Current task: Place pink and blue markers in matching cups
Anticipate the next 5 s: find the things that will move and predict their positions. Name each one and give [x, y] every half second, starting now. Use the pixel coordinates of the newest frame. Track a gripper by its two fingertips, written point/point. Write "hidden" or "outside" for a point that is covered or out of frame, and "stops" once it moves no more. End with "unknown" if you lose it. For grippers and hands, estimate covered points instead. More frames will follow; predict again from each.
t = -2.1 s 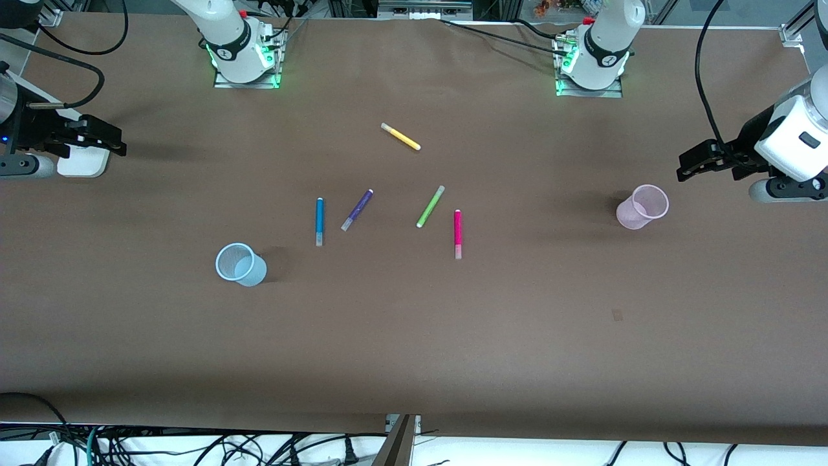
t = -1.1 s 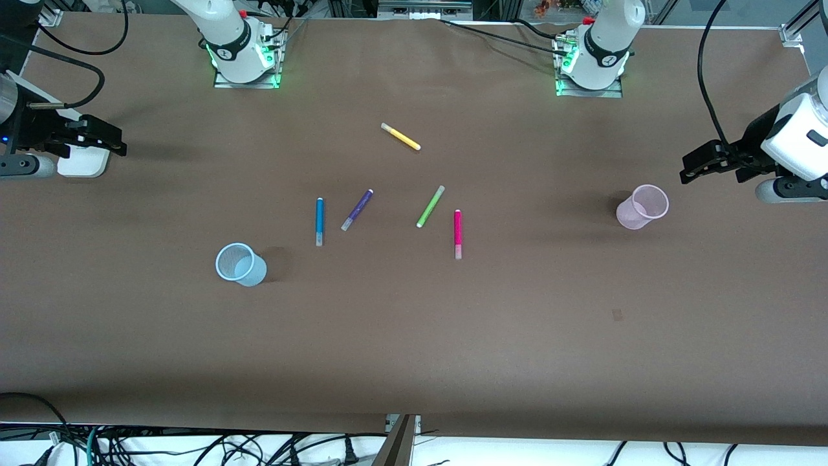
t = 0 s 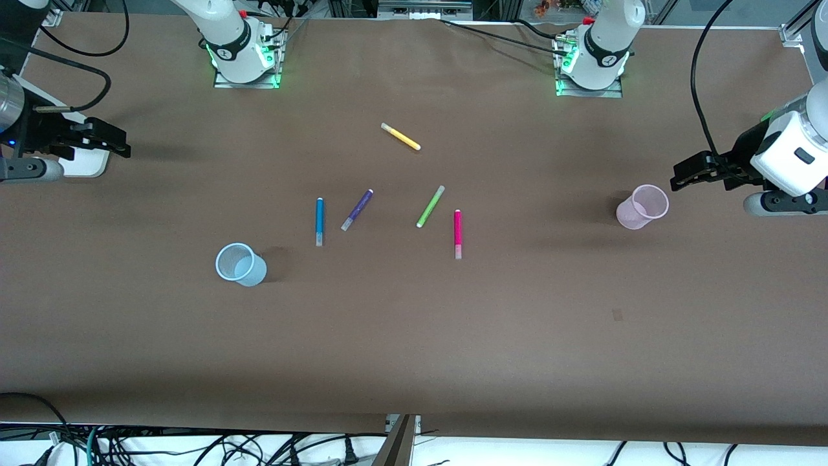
robot's left gripper: [674, 185]/[723, 184] [674, 185]/[723, 184] [673, 185]/[723, 184] [673, 186]/[722, 185] [639, 179]/[687, 182] [556, 178]/[603, 183] [492, 191]/[535, 195] [460, 227]/[497, 229] [447, 239]/[480, 240] [441, 236]/[472, 237] [451, 237]/[460, 238]
robot's right gripper: [75, 155]/[127, 153] [96, 168]/[144, 166] [113, 175]/[161, 171] [138, 187]/[185, 181] [173, 211]/[218, 202] [226, 221]/[269, 217] [260, 237]/[299, 232] [280, 245]/[317, 241] [290, 249]/[325, 246] [295, 244]/[329, 242] [298, 241]/[327, 239]

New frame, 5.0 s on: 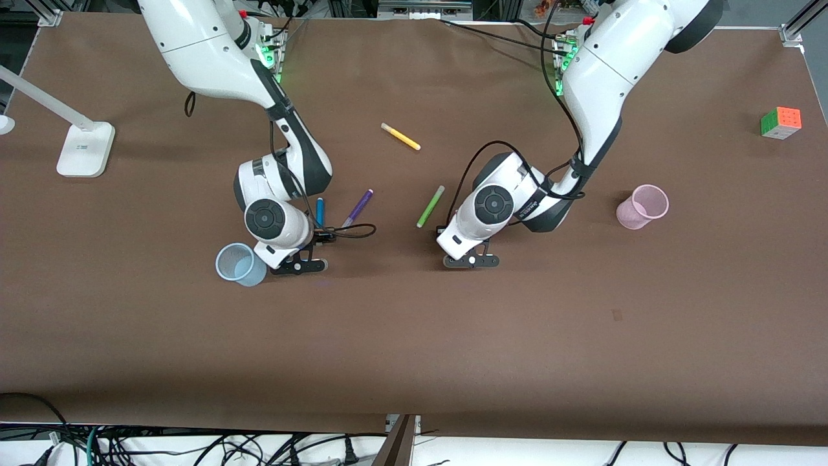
blue marker: [320, 221] [319, 222] [311, 229] [299, 239] hidden hidden hidden [237, 263] [241, 263] stops
pink marker: hidden [466, 236] hidden [631, 184] [656, 209] [653, 207] [649, 204] [644, 203] [639, 209] stops
robot's left gripper: [451, 237]/[460, 238] [467, 238]/[473, 238] [541, 202]/[549, 202] [640, 191]/[648, 194] [650, 208]/[656, 214] [650, 211]/[654, 218] [643, 205]/[646, 212] [640, 199]/[644, 209] [651, 191]/[665, 225] [699, 176]/[729, 208] [658, 176]/[709, 190]
robot's right gripper: [299, 241]/[327, 239] [308, 240]/[320, 239] [313, 249]/[319, 248] [291, 267]/[298, 265] [266, 276]/[271, 271] [250, 276]/[254, 269] [241, 271]/[243, 264] [245, 267]/[246, 260] [247, 260]/[247, 253] [243, 258]/[243, 246] [218, 275]/[230, 238]

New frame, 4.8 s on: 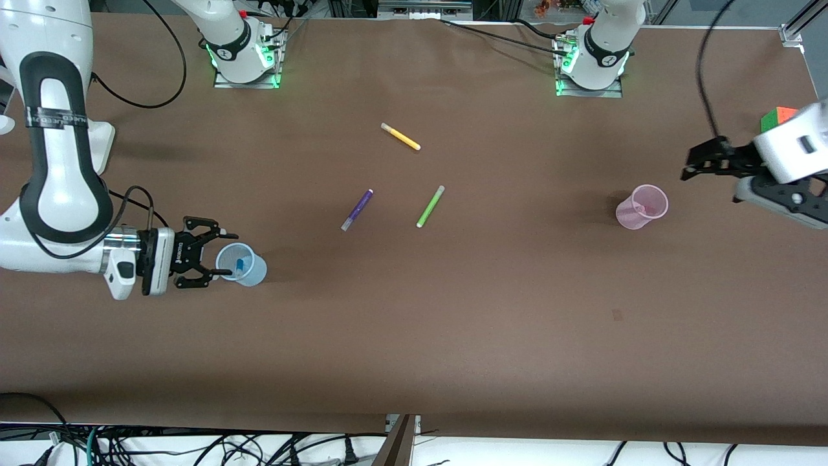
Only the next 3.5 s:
robot's left gripper: [687, 176]/[734, 196] [641, 168]/[694, 177] [649, 172]/[702, 180] [652, 173]/[706, 179] [650, 167]/[703, 172] [648, 153]/[700, 157] [658, 160]/[711, 163] [660, 165]/[713, 168]
robot's right gripper: [232, 269]/[238, 239] [197, 263]/[218, 232] [145, 233]/[182, 218] [124, 196]/[173, 195] [100, 175]/[150, 177] [52, 137]/[102, 143] [58, 140]/[111, 145] [56, 141]/[109, 147]

